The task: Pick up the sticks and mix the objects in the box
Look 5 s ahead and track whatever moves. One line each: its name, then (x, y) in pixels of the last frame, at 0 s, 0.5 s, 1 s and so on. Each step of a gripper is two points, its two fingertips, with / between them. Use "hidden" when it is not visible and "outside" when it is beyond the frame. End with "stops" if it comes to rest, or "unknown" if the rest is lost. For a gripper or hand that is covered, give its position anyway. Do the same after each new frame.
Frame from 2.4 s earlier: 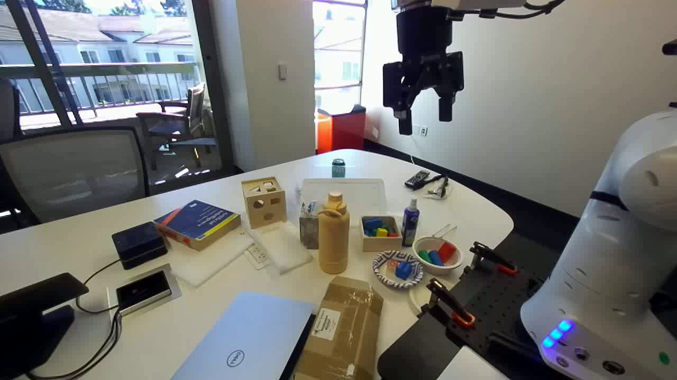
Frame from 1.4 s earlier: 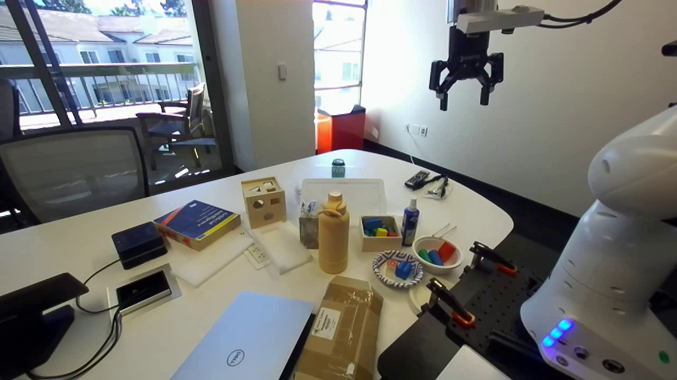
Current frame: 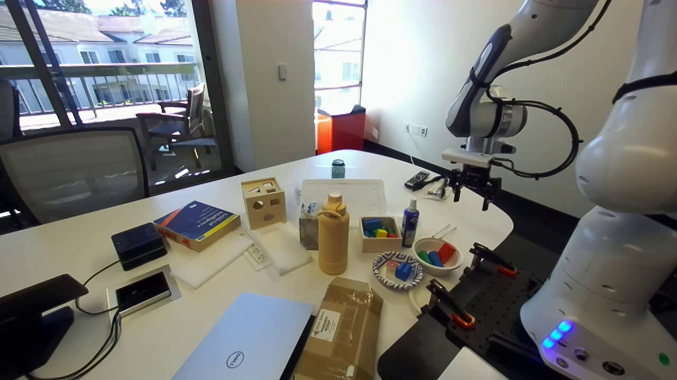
thin wooden stick: (438, 232) (438, 232) (438, 232) (438, 232) (438, 232) (438, 232) (438, 232) (440, 233) (445, 235) (451, 225) (447, 203)
thin wooden stick: (443, 234) (443, 234) (443, 234) (443, 234) (443, 234) (443, 234) (443, 234) (442, 234) (446, 236) (452, 226) (449, 204)
gripper: (484, 209)/(458, 201) (478, 221)/(456, 212) (476, 228)/(455, 220) (471, 228)/(451, 221) (466, 231)/(447, 224) (463, 233)/(444, 226) (459, 234)/(443, 228) (453, 233)/(447, 231) (456, 234)/(454, 234) (470, 224)/(468, 224) (466, 200)/(464, 199)

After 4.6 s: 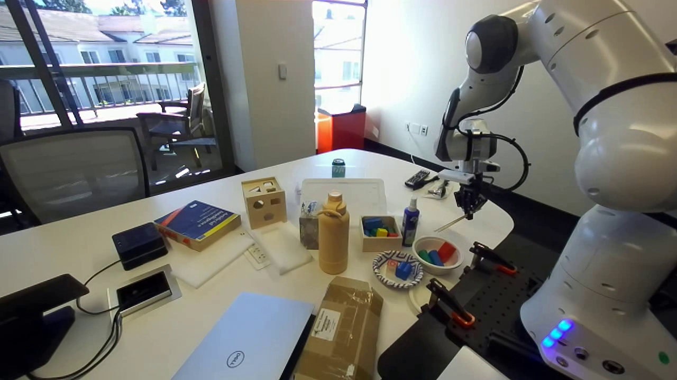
thin wooden stick: (452, 223) (446, 198) (447, 174) (432, 169) (416, 165) (402, 161) (397, 165) (394, 171) (394, 182) (393, 193) (389, 205)
thin wooden stick: (453, 223) (449, 199) (450, 174) (434, 169) (419, 165) (404, 161) (400, 165) (396, 170) (396, 181) (395, 192) (391, 201)
gripper: (470, 219)/(469, 219) (464, 194)/(463, 193) (466, 162)/(465, 162) (460, 155)/(458, 155) (434, 143)/(433, 143) (412, 143)/(411, 143) (404, 150)/(402, 150) (403, 151)/(401, 151) (398, 159)/(397, 158) (402, 174)/(400, 174) (398, 184)/(397, 184)

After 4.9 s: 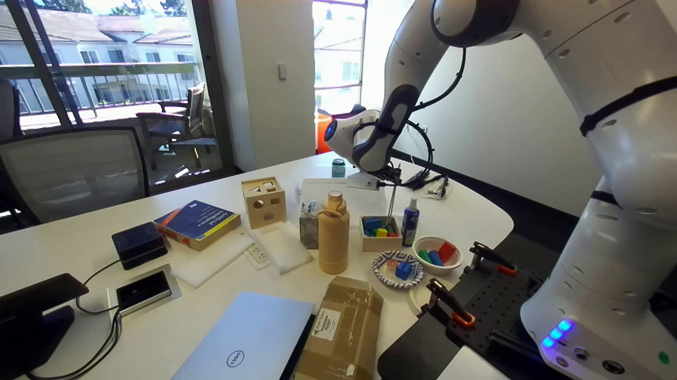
gripper: (399, 183)/(398, 183) (390, 186)/(389, 186) (384, 189)/(382, 189) (392, 191)/(391, 191) (395, 190)/(394, 189) (389, 197)/(388, 197) (393, 197)/(392, 197) (392, 196)/(391, 196) (387, 200)/(385, 200) (396, 198)/(395, 198) (396, 197)/(395, 196)

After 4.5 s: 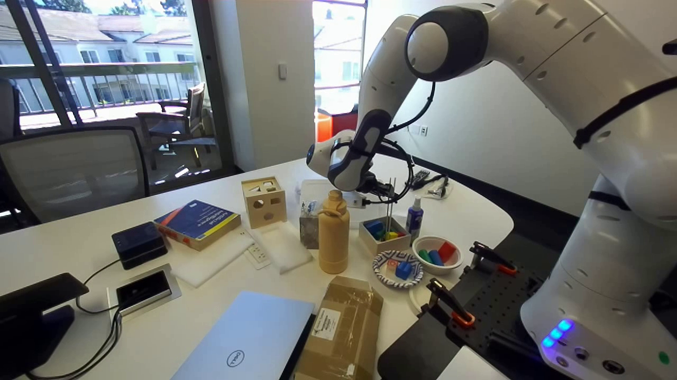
thin wooden stick: (391, 207) (392, 207) (392, 208) (394, 200) (396, 188) (415, 184) (447, 187) (459, 196) (450, 212) (446, 224) (446, 229)
gripper: (396, 198)/(395, 198) (396, 196)/(395, 196) (399, 198)/(397, 198) (403, 187)/(401, 186) (403, 174)/(402, 174) (418, 165)/(416, 164) (458, 164)/(457, 164) (470, 192)/(469, 192) (450, 205)/(449, 205) (450, 220)/(448, 220) (450, 225)/(447, 225)

